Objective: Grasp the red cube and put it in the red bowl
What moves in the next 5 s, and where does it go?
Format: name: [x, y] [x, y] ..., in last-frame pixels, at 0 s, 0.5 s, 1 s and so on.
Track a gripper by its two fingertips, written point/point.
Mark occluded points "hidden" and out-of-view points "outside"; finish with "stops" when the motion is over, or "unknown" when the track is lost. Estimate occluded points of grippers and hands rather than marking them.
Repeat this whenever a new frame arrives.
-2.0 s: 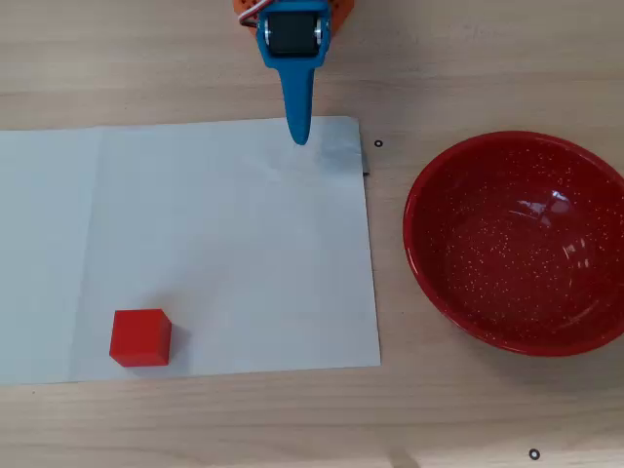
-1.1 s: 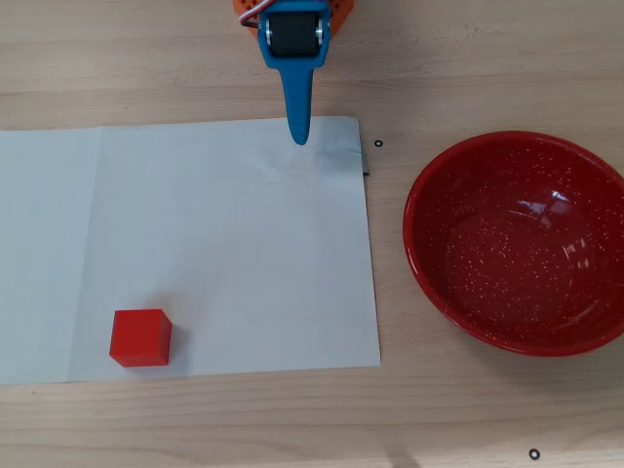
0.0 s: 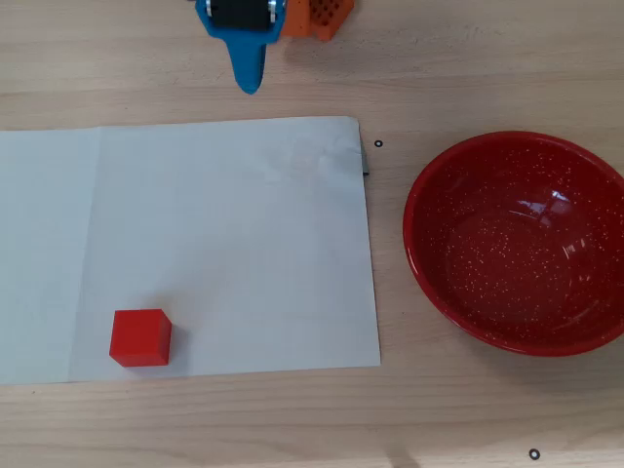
red cube: [140, 337] [140, 337] [140, 337] [140, 337] [140, 337] [140, 337] [140, 337] [140, 337] [137, 319] [127, 274] [170, 209]
blue gripper: [250, 93]/[253, 88] [194, 140]/[202, 133] [164, 199]/[174, 188] [147, 262]/[158, 226] [128, 339]/[145, 255] [116, 392]/[139, 280] [125, 408]/[142, 305] [128, 401]/[142, 314] [129, 359]/[138, 298] [116, 312]/[130, 252] [163, 248]/[172, 191]

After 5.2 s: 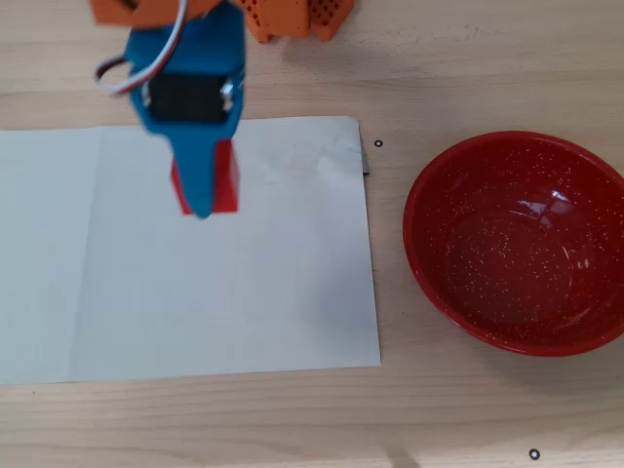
red cube: [205, 176] [382, 129] [531, 107] [543, 192] [522, 273] [512, 270] stops
blue gripper: [202, 215]/[207, 161] [391, 167]/[369, 112] [550, 142]/[506, 89] [565, 193]/[519, 150] [520, 191]/[481, 157] [406, 101]/[388, 62] [346, 92]/[339, 41] [325, 131]/[321, 68] [317, 135]/[315, 93] [309, 140]/[308, 117] [303, 143]/[303, 137]

